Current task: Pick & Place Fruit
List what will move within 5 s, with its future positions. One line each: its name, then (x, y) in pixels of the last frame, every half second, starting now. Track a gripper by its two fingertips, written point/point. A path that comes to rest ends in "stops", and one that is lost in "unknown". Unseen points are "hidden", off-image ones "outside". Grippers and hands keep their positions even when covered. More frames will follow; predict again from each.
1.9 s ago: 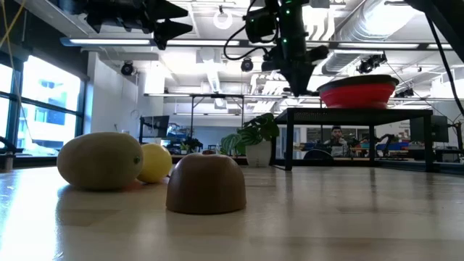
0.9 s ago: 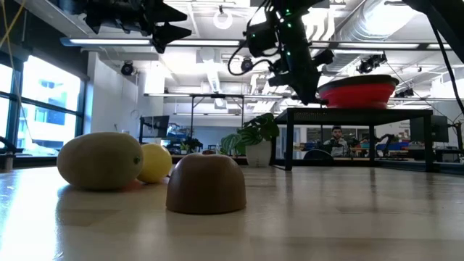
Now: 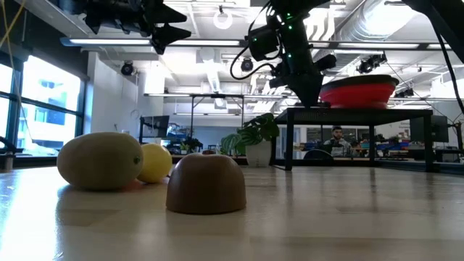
robot's left gripper: (191, 34)/(187, 20) (191, 34)/(187, 20) (191, 35)/(187, 20) (189, 38)/(186, 23) (189, 39)/(185, 24) (187, 47)/(183, 32) outside outside (121, 1)/outside (126, 19)/(126, 18) (118, 42)/(118, 42)
robot's right gripper: (313, 107)/(319, 104) (315, 106)/(318, 105) (309, 90)/(310, 90) (266, 50)/(266, 50) (251, 43)/(251, 43) (245, 44)/(245, 44) (245, 30)/(245, 30) (245, 37)/(245, 38) stops

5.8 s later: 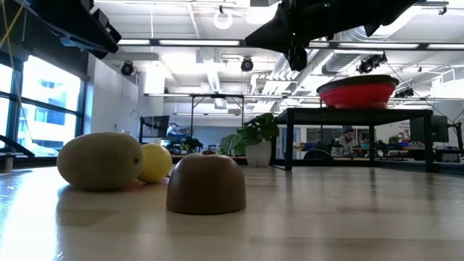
round yellow fruit: (152, 163) (152, 163) (152, 163) (152, 163) (152, 163) (152, 163) (152, 163) (153, 163) (156, 163) (165, 164) (167, 164)
robot's left gripper: (116, 50)/(113, 47) (127, 69)/(108, 56) (125, 86)/(104, 74) (114, 90)/(87, 76) (112, 123)/(83, 118) (103, 145)/(70, 142) (98, 158)/(63, 156) (92, 167)/(54, 167) (91, 171)/(53, 172) (91, 171)/(53, 172) (89, 171)/(57, 172)
robot's right gripper: (245, 41)/(245, 41) (245, 41)/(245, 41) (245, 41)/(245, 41) (245, 41)/(245, 41) (246, 44)/(246, 44) (248, 50)/(248, 50) (248, 50)/(248, 50) stops

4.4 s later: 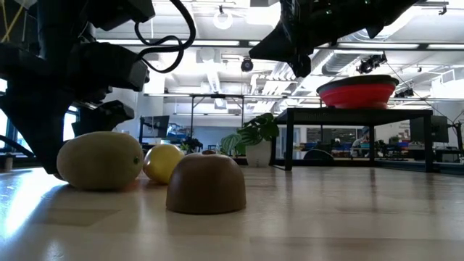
small red fruit: hidden hidden hidden hidden (152, 94) (194, 31) (210, 7) (213, 5) (213, 3) stops
robot's left gripper: (91, 171)/(53, 172) (90, 171)/(55, 172) (89, 171)/(56, 172) (104, 159)/(85, 158) (150, 112)/(145, 101) (202, 36)/(204, 17) (213, 18)/outside (216, 15)/outside (217, 10)/outside stops
robot's right gripper: (249, 54)/(249, 54) (249, 54)/(249, 54) (249, 54)/(249, 54) (250, 55)/(250, 55) (250, 52)/(250, 52) (244, 29)/(244, 29) outside outside outside outside outside

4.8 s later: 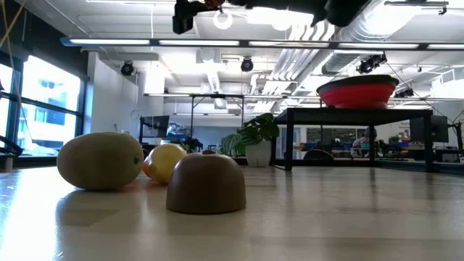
robot's left gripper: (217, 8)/outside (217, 9)/outside (217, 9)/outside (217, 11)/outside (217, 19)/outside outside (204, 7)/outside (200, 16)/outside stops
robot's right gripper: outside outside outside outside outside (210, 1)/outside (268, 13)/(279, 7) (308, 33)/(319, 29) (322, 68)/(334, 66) (326, 91)/(338, 88) (326, 92)/(341, 88)

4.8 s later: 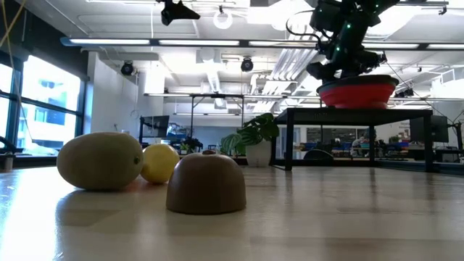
robot's left gripper: (199, 17)/outside (199, 17)/outside (198, 20)/outside (186, 22)/(183, 6) (167, 50)/(160, 33) (161, 41)/(151, 22) (153, 14)/outside (115, 25)/outside (95, 71)/(82, 47) (112, 93)/(98, 77) (116, 109)/(82, 82)
robot's right gripper: (326, 92)/(339, 88) (321, 80)/(336, 77) (289, 45)/(291, 47) (286, 29)/(285, 29) (283, 31)/(283, 32) (271, 60)/(271, 61) (268, 55)/(268, 56) (273, 41)/(272, 41) stops

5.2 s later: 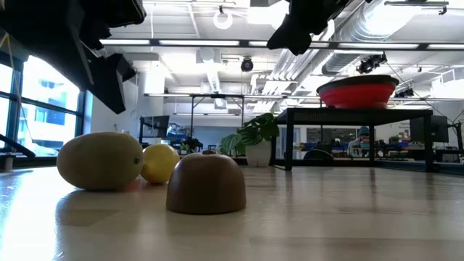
yellow-green mango: (100, 161) (105, 161) (109, 160) (111, 160) (111, 161) (111, 162) (112, 162) (113, 162) (113, 162) (128, 147) (204, 87)
robot's left gripper: (121, 112)/(90, 93) (107, 158)/(73, 152) (104, 174)/(68, 172) (115, 168)/(79, 160) (113, 169)/(77, 162) (113, 169)/(77, 163) (113, 169)/(78, 163) (112, 169)/(80, 163) (111, 169)/(82, 163) (117, 164)/(93, 155) (193, 111)/(188, 89)
robot's right gripper: (268, 45)/(268, 46) (268, 46)/(268, 46) (268, 46)/(267, 46) (268, 46)/(267, 46) (268, 46)/(268, 46) (268, 46)/(267, 46) (268, 46)/(267, 46) (268, 46)/(267, 46) (268, 46)/(267, 46) (269, 41)/(269, 42) outside

